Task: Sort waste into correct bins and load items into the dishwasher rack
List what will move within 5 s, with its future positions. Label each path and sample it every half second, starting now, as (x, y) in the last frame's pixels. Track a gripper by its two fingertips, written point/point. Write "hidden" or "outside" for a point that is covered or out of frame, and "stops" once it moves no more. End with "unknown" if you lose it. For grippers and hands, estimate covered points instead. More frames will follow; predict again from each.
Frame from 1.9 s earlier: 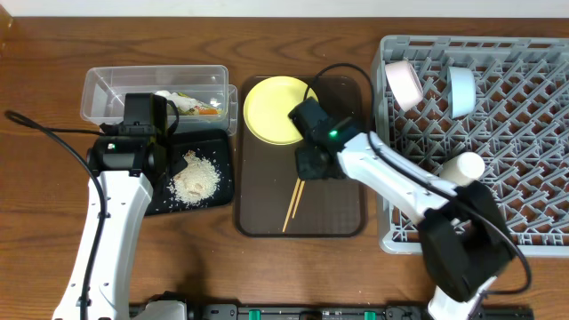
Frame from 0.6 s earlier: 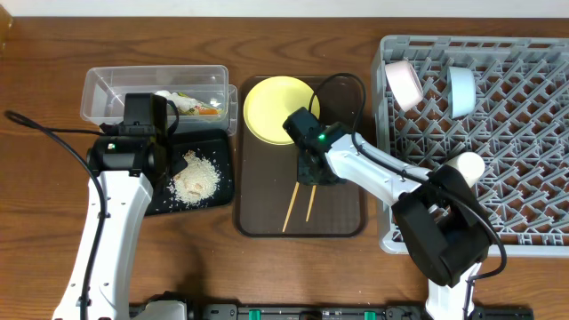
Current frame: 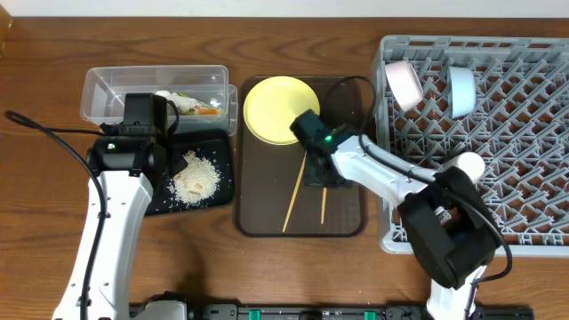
wooden chopstick: (325, 174) (373, 141) (405, 160) (399, 171) stops
wooden chopstick: (298, 184) (298, 184) (298, 184) (298, 184) (298, 184) (298, 184) (316, 183) (346, 168) (382, 163) (401, 164) (397, 170)
robot's right gripper: (327, 179)/(327, 179) (375, 141)/(375, 141) (405, 160)/(405, 160) (393, 143)/(412, 143) (334, 132)/(352, 128) (291, 177)/(307, 172) (313, 183)/(313, 183) (348, 153)/(348, 153) (399, 149)/(399, 149) (395, 157)/(404, 157) (392, 150)/(404, 150)

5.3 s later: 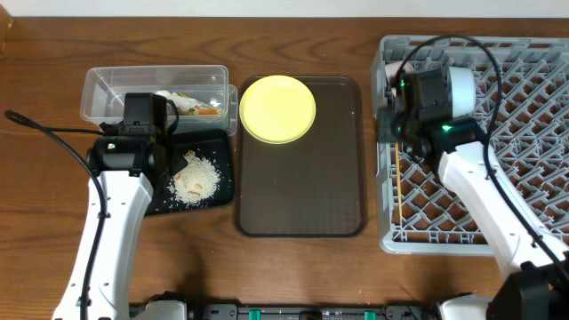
yellow plate: (277, 109) (277, 109) (277, 109) (276, 130) (325, 111) (433, 103) (442, 120) (437, 128) (435, 138) stops
robot's left gripper: (142, 180)/(166, 162) (142, 180)/(167, 162) (142, 180)/(167, 162) (142, 180)/(167, 162) (142, 181)/(167, 162) (142, 180)/(167, 162) (142, 180)/(167, 162) (142, 180)/(167, 162) (149, 175)/(183, 154) (182, 176)/(219, 170) (166, 190)/(210, 184)
robot's right gripper: (375, 115)/(393, 114) (321, 104)/(338, 101) (308, 104)/(323, 102) (314, 122)/(314, 122) (366, 99)/(366, 99) (488, 98)/(488, 98) (507, 114)/(507, 114) (463, 108)/(468, 108) (428, 107)/(466, 111) (428, 126)/(475, 134) (429, 168)/(478, 173)

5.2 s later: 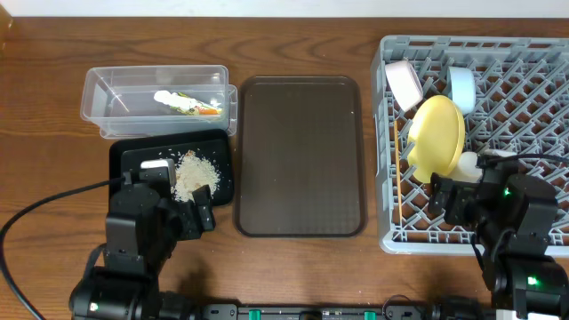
robot's left gripper: (163, 194)/(208, 189) (162, 195)/(208, 189) (162, 195)/(208, 189) (163, 196)/(208, 190) (163, 196)/(208, 190) (163, 196)/(208, 190) (163, 196)/(208, 190) (162, 198)/(208, 192) (165, 193)/(207, 188) (165, 182)/(208, 181) (165, 182)/(209, 182)
robot's right gripper: (433, 175)/(483, 181) (432, 182)/(482, 189) (433, 180)/(485, 184) (424, 173)/(476, 171) (412, 183)/(461, 179) stops

